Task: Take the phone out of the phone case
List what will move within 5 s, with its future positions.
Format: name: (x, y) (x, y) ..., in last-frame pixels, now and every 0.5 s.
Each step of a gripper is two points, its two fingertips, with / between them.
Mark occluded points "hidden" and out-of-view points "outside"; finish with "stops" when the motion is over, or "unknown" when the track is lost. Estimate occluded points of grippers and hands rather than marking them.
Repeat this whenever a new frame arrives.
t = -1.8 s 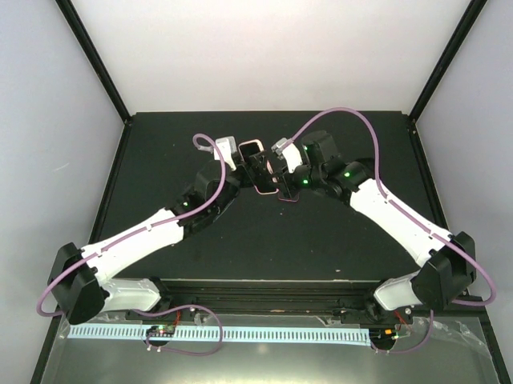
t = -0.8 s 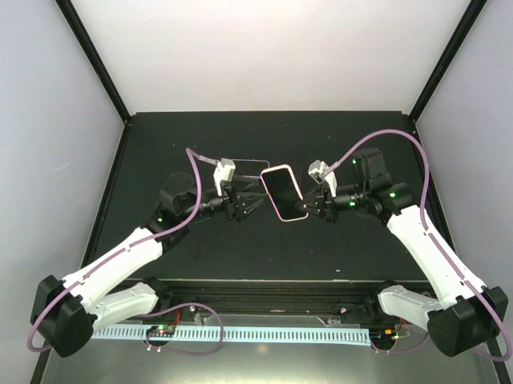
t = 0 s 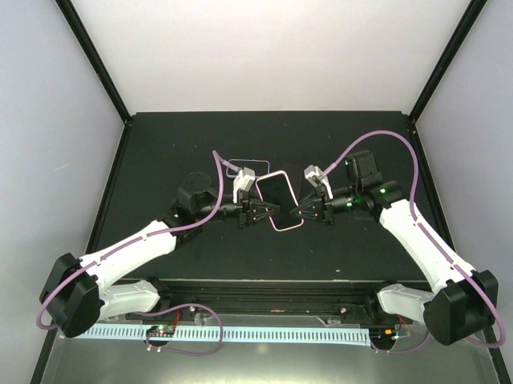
pink phone case: (280, 201) (280, 202) (280, 203) (281, 209) (277, 213) (278, 215) (279, 215) (281, 214) (280, 218) (277, 213) (277, 214)
black phone: (280, 201) (280, 202) (280, 203) (281, 209) (277, 213) (278, 215) (279, 215) (281, 214) (280, 218) (277, 213) (277, 214)
right gripper: (290, 212)/(296, 214) (290, 214)/(296, 216) (290, 214)/(296, 217) (293, 221)/(300, 225) (298, 221)/(298, 238) (300, 230)/(299, 242) (300, 232)/(299, 242) (302, 234)/(302, 241) (300, 227)/(302, 240) (299, 226)/(301, 247) (297, 228)/(296, 242)

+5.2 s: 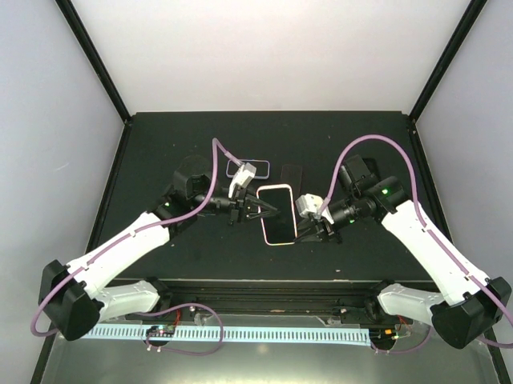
pink phone case: (277, 214) (278, 214) (277, 215) (277, 217) (276, 219) (273, 227) (275, 221) stops
black phone: (277, 214) (278, 214) (277, 215) (277, 217) (276, 219) (273, 227) (275, 221) stops
left gripper: (279, 210)/(273, 214) (278, 208)/(273, 212) (278, 210)/(272, 214) (277, 211)/(271, 215) (277, 213)/(271, 217) (273, 221)/(269, 225) (275, 216)/(269, 220) stops
right gripper: (297, 229)/(295, 241) (297, 229)/(295, 241) (296, 230)/(295, 243) (296, 231)/(295, 245) (296, 233)/(295, 246) (295, 227)/(296, 243) (295, 230)/(295, 245) (295, 233)/(293, 246) stops

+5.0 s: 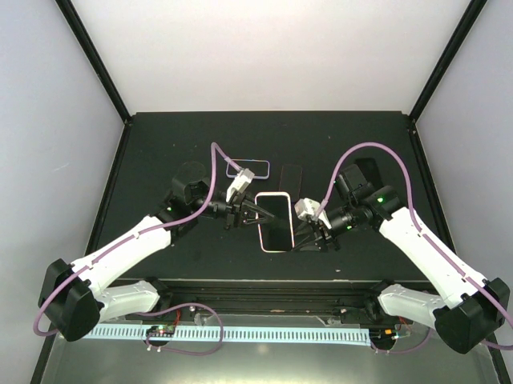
pink phone case: (275, 222) (273, 217) (273, 212) (274, 204) (277, 198) (293, 198) (312, 204) (322, 207) stops
black phone: (275, 222) (273, 217) (273, 212) (274, 205) (277, 198) (293, 198) (311, 204) (320, 207) stops
left gripper: (275, 217)/(270, 221) (274, 211)/(268, 216) (273, 207)/(268, 211) (274, 200)/(269, 205) (277, 194)/(272, 199) (273, 190)/(268, 196) (279, 201)/(274, 209) (303, 220)/(298, 230) (315, 212)/(325, 223) (316, 208)/(327, 218) (315, 207)/(326, 216)
right gripper: (294, 234)/(293, 250) (293, 231)/(291, 242) (293, 225)/(291, 234) (295, 214)/(295, 221) (297, 203)/(298, 212) (308, 204)/(310, 213) (321, 210)/(324, 218) (327, 211)/(330, 218) (330, 208)/(333, 216) stops

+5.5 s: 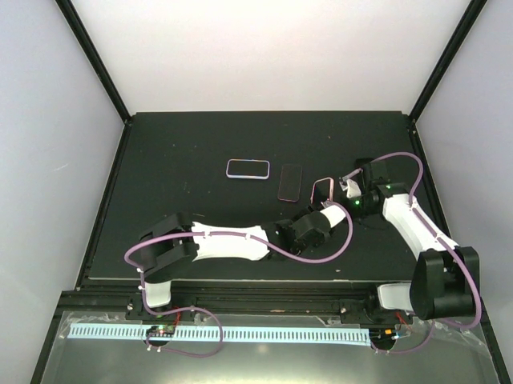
pink phone case: (321, 203) (321, 201) (322, 202) (327, 203) (332, 196) (334, 184) (336, 181) (340, 180) (346, 177) stops
black phone: (321, 203) (319, 201) (319, 203) (311, 206) (273, 211) (256, 205) (262, 189) (276, 183) (268, 185) stops
left gripper: (313, 206)/(325, 214) (311, 205)/(322, 212) (311, 210)/(320, 214) (305, 209)/(313, 213) (271, 210)/(278, 212) (253, 208)/(260, 210) (260, 195)/(267, 197) (273, 190)/(279, 191) (260, 186)/(274, 191) (253, 202)/(266, 209) (249, 225)/(259, 230)
right gripper: (330, 204)/(333, 211) (330, 202)/(332, 209) (330, 202)/(333, 209) (331, 204)/(334, 211) (334, 206)/(339, 210) (337, 195)/(343, 201) (339, 192)/(345, 199) (343, 191)/(349, 198) (349, 188)/(354, 194) (350, 185)/(355, 188) (349, 183)/(354, 181)

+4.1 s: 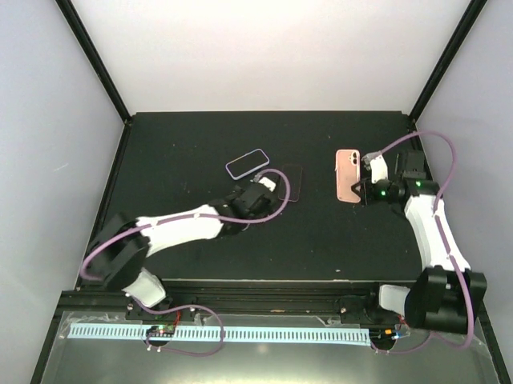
phone in lavender case: (247, 164) (247, 164) (247, 164) (247, 164) (247, 164) (247, 164) (248, 166) (250, 168) (240, 188) (234, 209) (232, 223)
left gripper: (256, 186)/(272, 193) (252, 208)/(264, 214) (249, 226)/(259, 230) (244, 196)/(254, 198) (239, 165)/(248, 164) (241, 156)/(250, 155) (242, 172)/(252, 165) (243, 179)/(255, 174) (234, 198)/(246, 192) (229, 213)/(242, 211) (227, 221)/(243, 226)
right gripper: (351, 187)/(356, 193) (350, 185)/(355, 186) (348, 184)/(353, 181) (346, 189)/(352, 193) (344, 193)/(348, 205) (346, 196)/(332, 209) stops

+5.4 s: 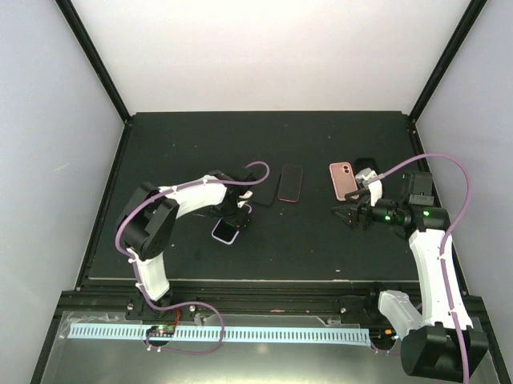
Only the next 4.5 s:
phone in lavender case: (232, 223) (231, 222) (231, 221) (231, 221) (231, 222) (245, 215) (274, 198) (275, 189) stops
left gripper: (227, 220)/(243, 226) (226, 215)/(243, 223) (225, 210)/(244, 221) (225, 211)/(244, 221) (224, 212)/(243, 221) (246, 210)/(256, 218) (286, 199)/(281, 204) (287, 186)/(282, 193) stops
right gripper: (345, 195)/(332, 210) (345, 195)/(332, 210) (345, 195)/(332, 210) (345, 195)/(332, 210) (345, 195)/(332, 210) (342, 196)/(330, 210) (324, 195)/(315, 208) (297, 192)/(292, 204) (286, 190)/(288, 201) (284, 187)/(287, 198)

